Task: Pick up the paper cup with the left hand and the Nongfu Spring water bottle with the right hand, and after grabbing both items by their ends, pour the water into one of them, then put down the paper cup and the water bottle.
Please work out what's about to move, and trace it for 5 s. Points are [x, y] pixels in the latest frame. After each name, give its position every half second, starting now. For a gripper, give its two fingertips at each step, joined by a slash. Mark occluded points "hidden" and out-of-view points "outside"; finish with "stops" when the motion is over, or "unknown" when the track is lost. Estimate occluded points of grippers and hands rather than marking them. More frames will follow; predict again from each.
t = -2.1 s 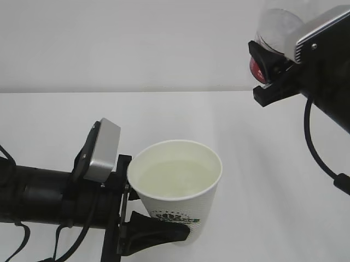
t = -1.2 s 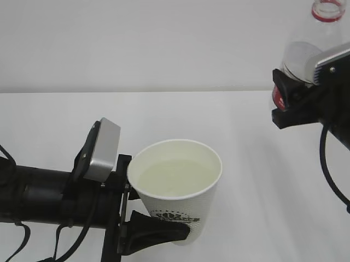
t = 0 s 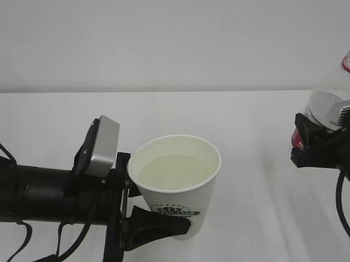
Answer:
white paper cup with green logo: [176, 186] [176, 186] [175, 184] [174, 180] stops
clear water bottle with red label: [325, 107] [345, 104] [349, 111] [349, 106] [343, 99] [332, 98] [320, 97] [310, 97] [305, 103] [304, 107] [305, 109]
robot's left gripper: [182, 191]/[187, 222] [182, 191]/[187, 221] [182, 189]/[187, 219] [181, 185]/[187, 214] stops
robot's right gripper: [300, 121]/[328, 115] [323, 117]/outside outside [336, 114]/outside [323, 109]/outside [310, 109]/[336, 106] [301, 103]/[325, 100] [289, 107]/[312, 104] [285, 115]/[308, 111] [283, 114]/[307, 110] [283, 118]/[313, 113]

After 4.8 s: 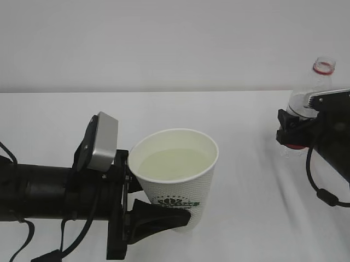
white paper cup with green logo: [174, 179] [174, 179] [174, 181] [174, 181] [174, 181] [174, 181] [174, 181] [174, 181] [174, 176] [173, 167] [167, 148]
robot's left gripper: [181, 185]/[187, 213] [181, 185]/[187, 213] [179, 186]/[185, 215] [179, 186]/[185, 215] [179, 186]/[185, 215] [179, 186]/[185, 215] [179, 186]/[185, 215] [179, 186]/[185, 214] [181, 184]/[187, 213] [180, 177]/[187, 204] [175, 158]/[185, 181]
robot's right gripper: [283, 117]/[312, 112] [283, 118]/[313, 113] [287, 113]/[317, 110] [289, 99]/[321, 95] [298, 80]/[331, 75] [311, 61]/[347, 53] [322, 57]/outside [338, 72]/outside [343, 99]/outside [343, 128]/outside [345, 136]/outside

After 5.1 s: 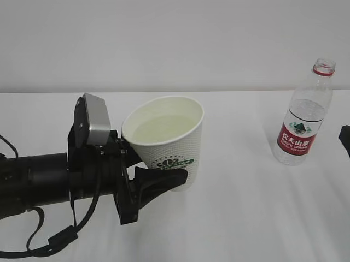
white paper cup with green logo: [166, 142] [151, 115] [138, 103] [116, 95] [87, 86] [58, 83] [29, 80] [12, 79] [12, 87] [17, 100] [24, 115]
robot's left gripper: [173, 151]/[184, 173] [156, 124]/[171, 140] [140, 116]/[158, 128] [120, 107]/[139, 117] [89, 99]/[108, 106] [60, 97]/[80, 103] [28, 95]/[50, 97] [11, 94]/[33, 94] [12, 102]/[35, 101] [19, 113]/[41, 113] [27, 136]/[48, 135]
robot's right gripper: [345, 135]/outside [344, 131]/outside [345, 131]/outside [345, 130]/outside [343, 130]/outside [343, 130]/outside [343, 130]/outside [342, 130]/outside [328, 140]/outside stops

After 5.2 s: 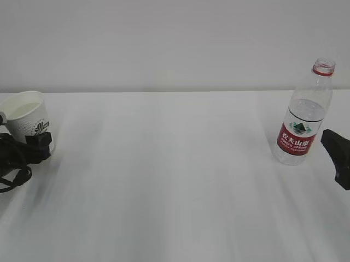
robot's left gripper: [27, 137]/[48, 136] [24, 136]/[51, 135] [18, 145]/[48, 143] [14, 160]/[44, 159] [2, 133]/[33, 132] outside/[17, 99] outside outside outside outside outside
robot's right gripper: [328, 137]/outside [327, 138]/outside [327, 138]/outside [326, 138]/outside [326, 138]/outside [338, 118]/outside [345, 101]/outside outside outside outside outside

